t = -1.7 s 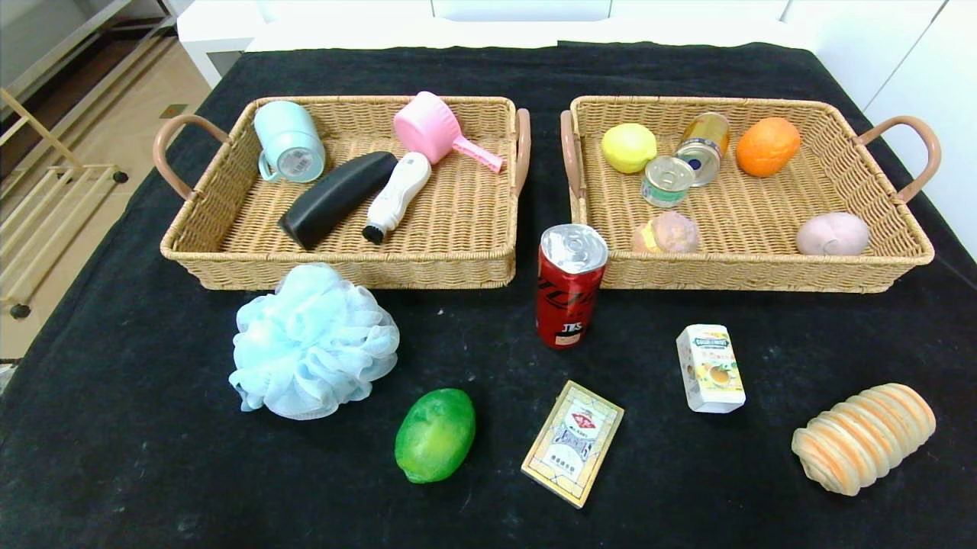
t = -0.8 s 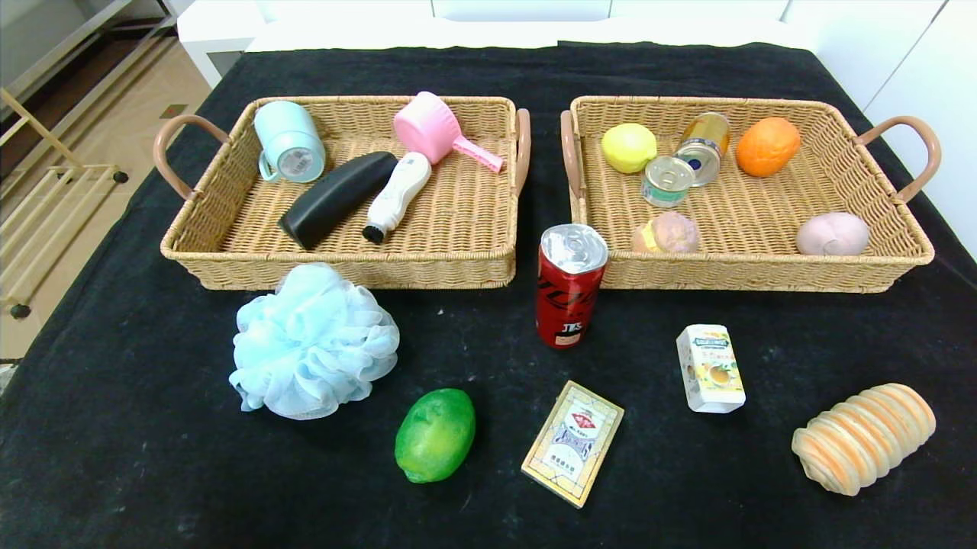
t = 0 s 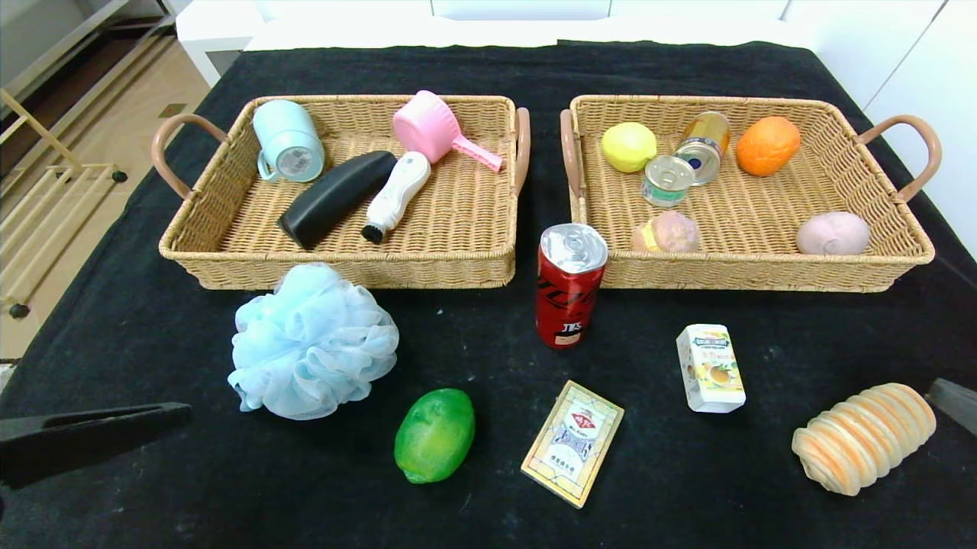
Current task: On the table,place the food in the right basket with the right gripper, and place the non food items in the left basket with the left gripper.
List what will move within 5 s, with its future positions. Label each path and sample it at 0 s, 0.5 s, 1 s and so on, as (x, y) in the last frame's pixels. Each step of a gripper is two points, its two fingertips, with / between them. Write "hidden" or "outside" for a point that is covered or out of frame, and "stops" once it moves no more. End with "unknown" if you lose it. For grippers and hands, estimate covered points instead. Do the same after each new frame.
left gripper: (192, 410)/(229, 547) (317, 356)/(381, 456) (324, 350)/(392, 447) (322, 346)/(391, 444) (314, 335)/(382, 435) (312, 334)/(378, 436) stops
right gripper: (928, 389)/(975, 354) (852, 402)/(921, 358) (846, 402)/(922, 362) (850, 399)/(926, 373) (873, 387)/(931, 415) (872, 399)/(927, 447) (855, 394)/(921, 463) (832, 382)/(916, 470) (825, 390)/(911, 479) (814, 398)/(898, 484) (812, 403)/(889, 480)

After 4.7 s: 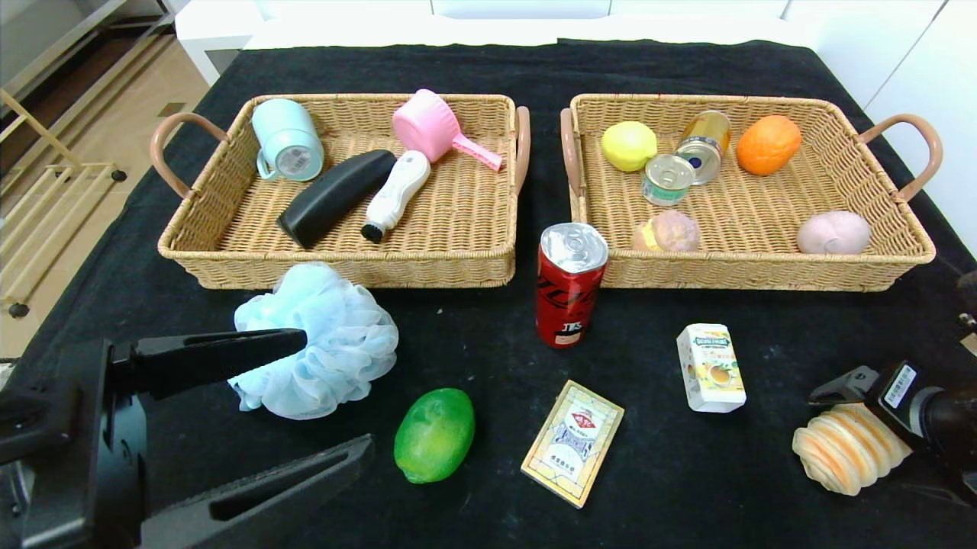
striped bread roll: (864, 438) (863, 439) (862, 440) (863, 440) (892, 427) (892, 358) (849, 267) (816, 203) (791, 155) (794, 160) (750, 198)
right gripper: (808, 400)/(892, 486) (815, 406)/(886, 474) (823, 413)/(881, 461) (833, 419)/(878, 448) (866, 407)/(904, 429) (860, 345)/(898, 368) (820, 259)/(858, 278) (789, 200)/(824, 219) (766, 153)/(801, 173) (759, 154)/(806, 180) (742, 156)/(824, 192)

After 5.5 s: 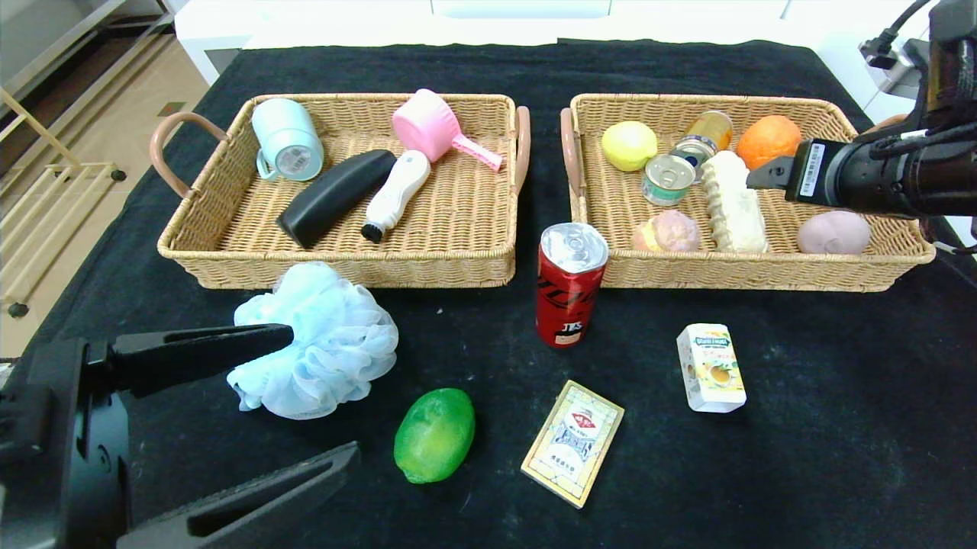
white juice carton: (710, 368) (710, 368) (710, 368) (710, 368) (710, 368) (710, 368) (710, 368) (713, 368) (716, 369) (719, 368) (760, 346)
right gripper: (745, 181)/(824, 207) (746, 257)/(821, 270) (716, 291)/(798, 302) (684, 323)/(772, 331) (661, 332)/(755, 341) (658, 338)/(754, 347) (657, 347)/(753, 354) (677, 356)/(740, 360) (685, 358)/(740, 360) (688, 357)/(743, 358) (719, 332)/(783, 335)

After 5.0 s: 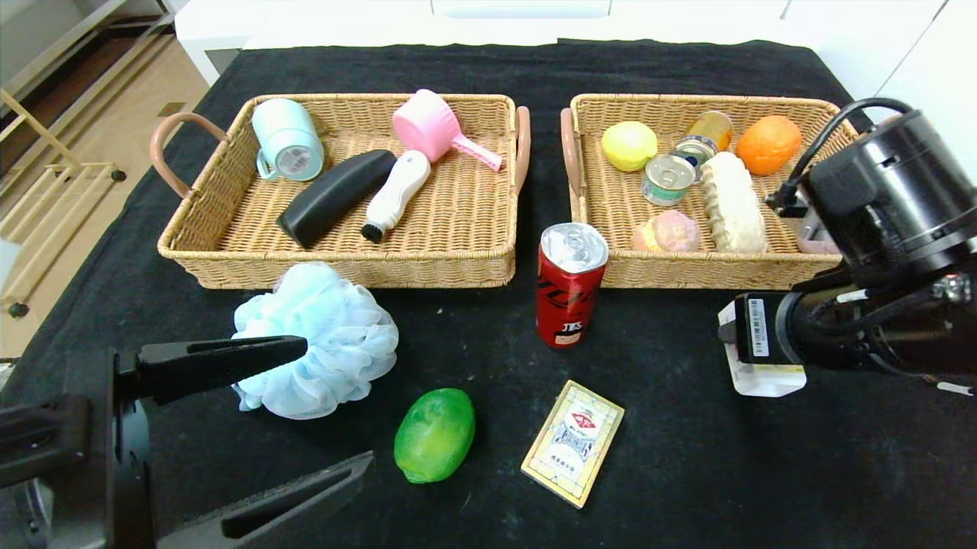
white juice carton: (760, 346) (819, 268) (822, 225) (820, 185) (805, 182) (792, 193) (777, 210) stops
left gripper: (308, 345)/(374, 456) (303, 339)/(368, 450) (297, 335)/(363, 447) (291, 332)/(357, 444) (289, 330)/(355, 444) (290, 331)/(356, 445) (295, 334)/(360, 447) stops
right gripper: (719, 332)/(783, 335) (776, 254)/(839, 257) (783, 212)/(843, 216) (787, 173)/(843, 177) (775, 171)/(830, 176) (763, 172)/(827, 179) (750, 168)/(833, 181) (733, 206)/(811, 210) (711, 303)/(779, 290) (652, 342)/(720, 308) (593, 369)/(662, 318)

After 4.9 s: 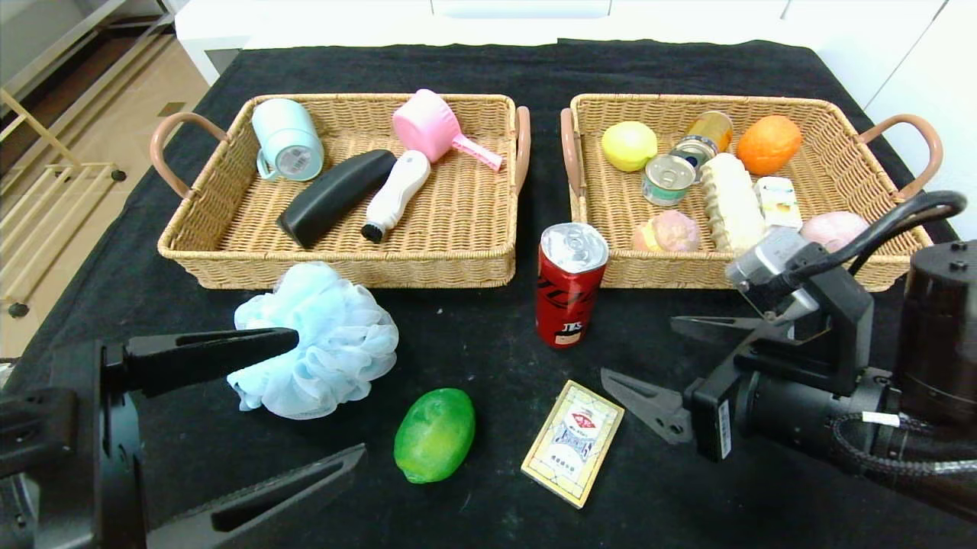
red cola can: (569, 285) (569, 285) (569, 285) (570, 285) (575, 281) (581, 276) (582, 276) (587, 275) (630, 229) (685, 162) (673, 155)
right gripper: (601, 375)/(670, 323) (541, 329)/(616, 284) (530, 307)/(608, 267) (521, 289)/(601, 256) (529, 282)/(599, 254) (537, 275)/(597, 252) (537, 274)/(597, 252) (542, 274)/(604, 250) (576, 229)/(647, 212) (626, 160)/(700, 148) (620, 153)/(690, 141)

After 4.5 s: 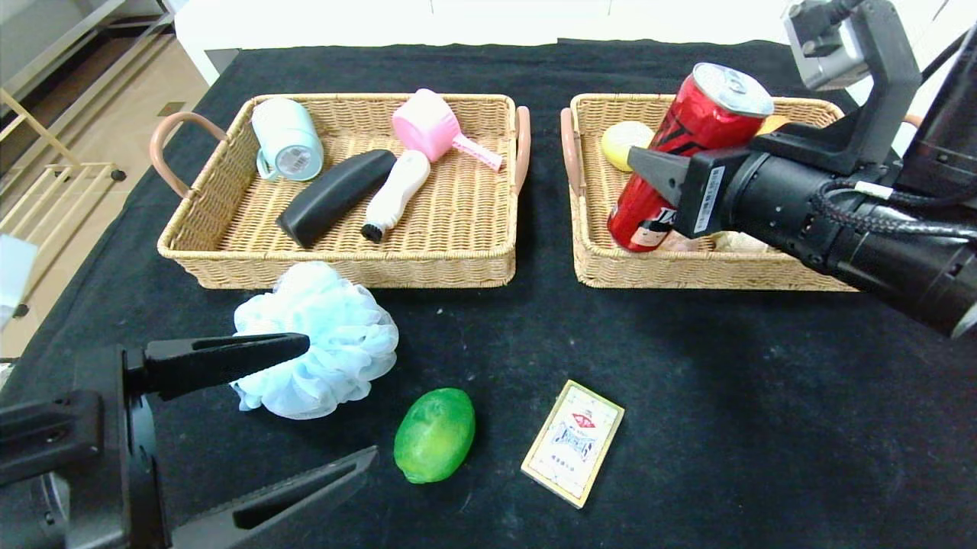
red cola can: (688, 157) (672, 155) (655, 152) (642, 161) (626, 179) stops
left gripper: (310, 342)/(379, 450) (307, 339)/(376, 448) (305, 337)/(373, 446) (304, 335)/(372, 445) (304, 337)/(372, 446) (304, 337)/(371, 448) (296, 339)/(365, 447) (293, 358)/(364, 466) (298, 371)/(371, 473) (261, 355)/(345, 440) (253, 331)/(340, 397)
right gripper: (629, 156)/(704, 143) (619, 152)/(688, 141) (610, 149)/(673, 138) (600, 157)/(661, 144) (593, 163)/(666, 142) (613, 183)/(688, 159) (655, 250)/(730, 224) (636, 371)/(703, 320) (693, 496)/(719, 389) (705, 513)/(732, 401) (722, 516)/(750, 401)

